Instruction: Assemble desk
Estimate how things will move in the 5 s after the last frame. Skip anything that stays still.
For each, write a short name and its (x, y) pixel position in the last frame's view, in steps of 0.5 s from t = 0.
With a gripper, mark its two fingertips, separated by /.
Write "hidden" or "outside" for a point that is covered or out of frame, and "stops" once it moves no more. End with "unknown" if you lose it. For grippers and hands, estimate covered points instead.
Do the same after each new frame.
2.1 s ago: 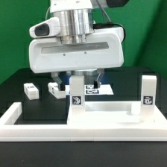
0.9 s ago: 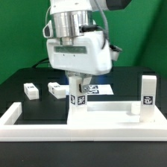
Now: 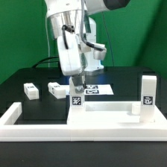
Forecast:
robot gripper: (81, 89)/(80, 93) (69, 90)/(89, 93) (61, 91)/(93, 89) (66, 92)/(84, 91) (69, 90)/(82, 92) (76, 90)/(82, 93) (81, 89)/(78, 94) (89, 82)/(81, 87) (106, 69)/(100, 74) (110, 71)/(106, 76) (110, 83)/(111, 88)

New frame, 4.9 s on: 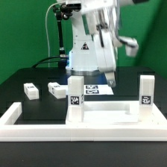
white desk top: (113, 117) (113, 117) (113, 117) (113, 117) (113, 117) (113, 116) (113, 116) (111, 115) (103, 113) (96, 110) (103, 108)
white desk leg: (76, 99) (76, 99) (76, 99) (76, 99) (76, 99) (77, 98) (78, 99) (79, 99) (87, 98) (107, 98) (125, 94)
white desk leg: (146, 99) (146, 99) (146, 99) (146, 99) (146, 98) (146, 98) (147, 98) (145, 96) (138, 89) (125, 83) (120, 79)
robot gripper: (111, 81)/(112, 87) (106, 87)/(109, 93) (103, 93)/(106, 99) (102, 98)/(106, 106) (103, 102)/(106, 108) (104, 104)/(105, 107) (103, 104)/(105, 106) (100, 104)/(102, 106) (86, 103)/(89, 105) (71, 102)/(76, 104) (75, 104)/(80, 105)

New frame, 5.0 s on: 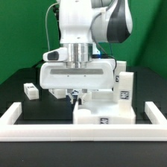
white desk top: (103, 108) (97, 107) (91, 106) (90, 107) (94, 110) (100, 112) (108, 115) (113, 116) (113, 117) stops
white desk leg: (125, 94) (128, 89) (126, 86) (125, 85) (126, 85) (129, 85) (135, 86) (138, 87) stops
white desk leg: (120, 79) (99, 78) (83, 78) (73, 80) (69, 83) (71, 85) (76, 86) (79, 87) stops
robot gripper: (75, 104)/(80, 105) (72, 106)/(77, 105) (71, 108)/(75, 106) (80, 109)/(83, 107) (91, 112)/(93, 109) (100, 116)/(100, 112) (109, 120)/(108, 116) (114, 123)/(113, 119) (114, 125)/(113, 121) (114, 126)/(113, 122) (110, 113)/(109, 110)

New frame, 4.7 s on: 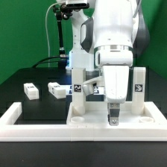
robot gripper: (114, 126)/(112, 122) (107, 105)/(107, 102) (93, 81)/(103, 83) (66, 60)/(84, 65) (41, 51)/(68, 56) (25, 63)/(55, 65) (23, 67)/(52, 68) (43, 74)/(69, 72) (45, 79)/(71, 75) (44, 82)/(68, 77) (45, 86)/(68, 81)

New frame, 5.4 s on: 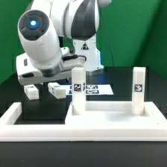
white desk leg: (57, 90) (57, 90) (57, 90) (58, 90) (59, 87) (60, 85) (66, 77) (91, 62) (102, 55) (104, 52) (113, 47)
robot gripper: (45, 86)/(67, 82) (48, 90)/(70, 87) (51, 92)/(67, 90) (54, 93)/(64, 92) (55, 91)/(65, 89) (56, 88)/(66, 87) (61, 79)/(72, 78) (86, 64)/(98, 64) (96, 54)/(109, 55) (97, 49)/(112, 49) (105, 43)/(122, 41)

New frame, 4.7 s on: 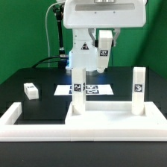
white desk leg: (104, 51) (119, 45) (138, 52) (137, 67) (139, 71) (146, 83) (147, 89) (148, 91) (149, 94) (149, 94) (151, 96)
robot gripper: (97, 47)/(113, 47) (110, 41)/(128, 38) (128, 48)/(147, 45) (128, 61)/(147, 59) (130, 65)/(149, 63) (137, 77)/(155, 75) (139, 83)/(157, 81) (140, 86)/(158, 84) (140, 88)/(158, 86) (140, 88)/(159, 86) (135, 88)/(163, 86)

